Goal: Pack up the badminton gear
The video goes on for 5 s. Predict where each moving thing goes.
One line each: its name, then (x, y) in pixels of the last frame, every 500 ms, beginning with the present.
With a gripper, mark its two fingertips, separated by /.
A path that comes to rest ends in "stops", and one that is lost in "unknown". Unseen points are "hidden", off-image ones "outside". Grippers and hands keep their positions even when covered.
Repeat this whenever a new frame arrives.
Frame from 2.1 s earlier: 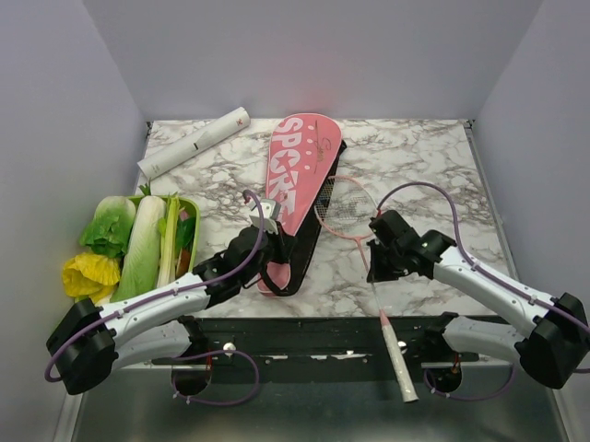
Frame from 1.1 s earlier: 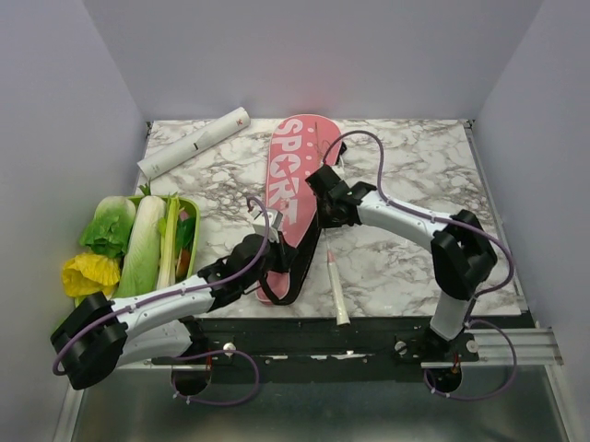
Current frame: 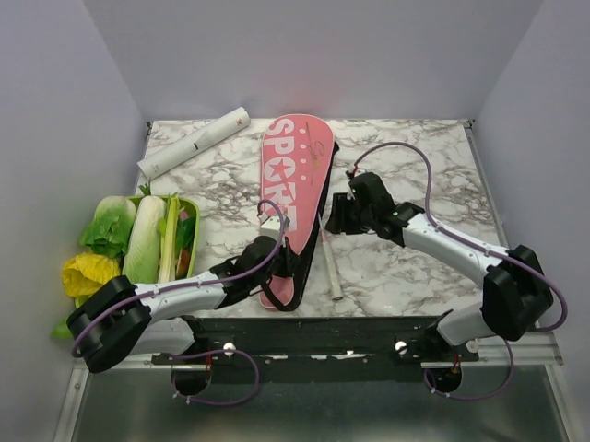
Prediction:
pink racket bag: (294, 200) (294, 200) (294, 200) (294, 200) (294, 200) (293, 201) (293, 202) (294, 209) (297, 219) (301, 226) (303, 229)
robot's left gripper: (300, 257)/(300, 257) (300, 257)/(300, 257) (298, 259)/(298, 259) (298, 260)/(298, 260) (300, 259)/(300, 259) (296, 260)/(296, 260) (295, 258)/(295, 258) (293, 270)/(293, 270) (300, 283)/(300, 283) (301, 292)/(301, 292) (302, 295)/(302, 295)
robot's right gripper: (326, 228)/(341, 227) (333, 286)/(343, 285) (321, 283)/(329, 284) (309, 288)/(313, 289) (295, 279)/(297, 281) (283, 280)/(289, 284) (302, 269)/(315, 271) (333, 205)/(348, 214) (328, 178)/(341, 189) (335, 180)/(346, 190) (340, 186)/(344, 189)

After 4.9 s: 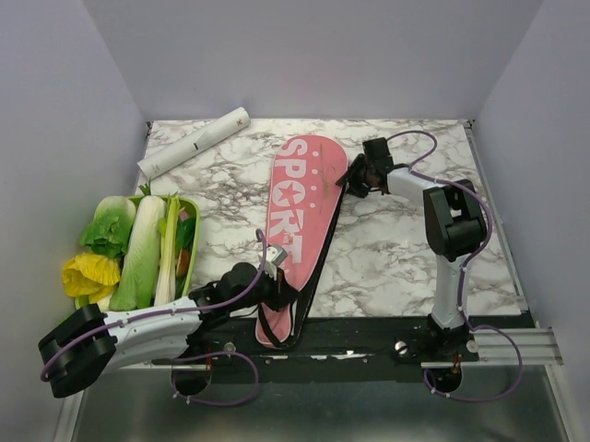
pink racket bag: (302, 228) (305, 229) (314, 227) (327, 230) (332, 221) (336, 218) stops
robot's left gripper: (302, 294)/(302, 294) (303, 293)/(309, 299) (342, 311)/(347, 318) (325, 293)/(332, 297) (311, 268)/(317, 270) (308, 268)/(311, 270) (329, 256)/(335, 259) (318, 247)/(320, 247) (321, 250)/(322, 251) stops
robot's right gripper: (339, 184)/(348, 191) (345, 188)/(345, 188) (362, 193)/(362, 193) (380, 203)/(380, 203) (388, 224)/(388, 224) (392, 239)/(396, 244) (403, 235)/(414, 245) (423, 233)/(432, 243) (422, 234)/(426, 240) (419, 237)/(420, 238) (417, 241)/(417, 241)

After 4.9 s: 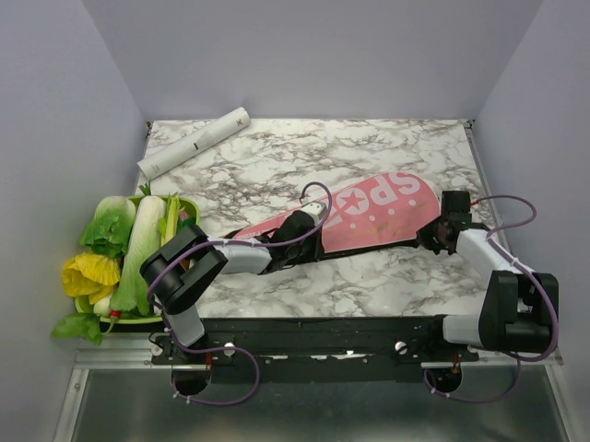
pink racket bag: (340, 219) (338, 220) (337, 220) (336, 220) (336, 220) (335, 220) (335, 220) (335, 220) (332, 220) (324, 221) (327, 211)
robot's right gripper: (418, 240)/(418, 240) (395, 243)/(395, 243) (385, 231)/(391, 236) (412, 237)/(421, 242) (410, 249)/(418, 253) (410, 249)/(419, 252) (410, 245)/(414, 246) (410, 245)/(410, 245) (391, 245)/(391, 245) (348, 252)/(348, 252) (340, 254)/(340, 254)

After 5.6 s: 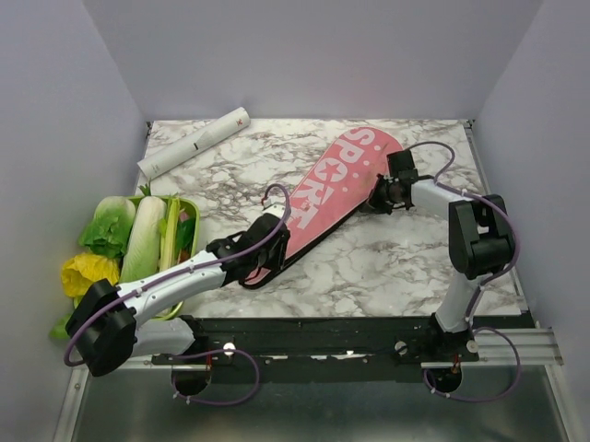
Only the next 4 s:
robot's left gripper: (273, 253)/(284, 257) (261, 252)/(274, 254) (272, 253)/(284, 254) (275, 253)/(287, 254) (277, 256)/(289, 258) (276, 260)/(287, 262) (275, 259)/(287, 261) (268, 240)/(295, 246) (262, 224)/(291, 229)
robot's right gripper: (362, 210)/(362, 210) (367, 204)/(367, 204) (356, 213)/(356, 213) (311, 263)/(311, 263) (278, 301)/(278, 301) (278, 302)/(280, 302) (288, 289)/(308, 293) (329, 238)/(358, 239) (348, 210)/(380, 210)

